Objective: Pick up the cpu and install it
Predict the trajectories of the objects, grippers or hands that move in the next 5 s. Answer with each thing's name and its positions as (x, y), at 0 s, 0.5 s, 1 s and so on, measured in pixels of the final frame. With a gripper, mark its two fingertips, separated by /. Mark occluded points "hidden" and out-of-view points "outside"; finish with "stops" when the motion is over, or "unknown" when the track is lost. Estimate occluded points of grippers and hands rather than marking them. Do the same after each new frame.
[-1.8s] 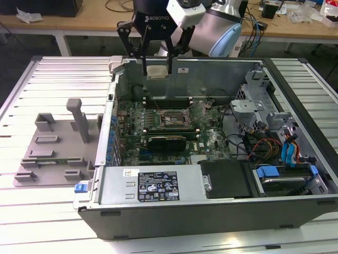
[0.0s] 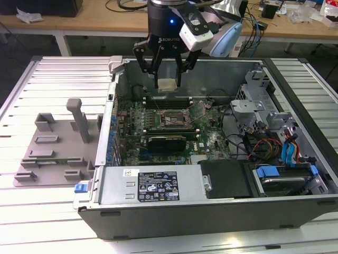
silver square CPU: (167, 85) (167, 87) (167, 89) (167, 91) (167, 95) (168, 97) (170, 98) (173, 99) (175, 99) stops
gripper: (176, 87)/(157, 88) (176, 89)/(157, 90) (176, 91)/(157, 92) (176, 93)/(157, 94) (175, 95)/(157, 96) (176, 99)/(158, 100) (180, 100)/(162, 101) (184, 100)/(166, 102) stops

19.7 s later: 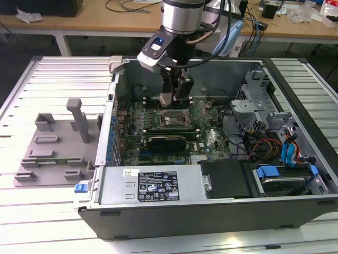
gripper: (172, 107)/(166, 95) (176, 107)/(169, 96) (176, 107)/(169, 96) (175, 107)/(170, 96) (174, 108)/(171, 96) stops

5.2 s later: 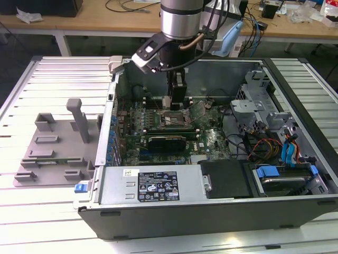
silver square CPU: (171, 103) (171, 105) (171, 106) (171, 106) (171, 106) (171, 106) (171, 106) (171, 107) (171, 107) (172, 108) (172, 110)

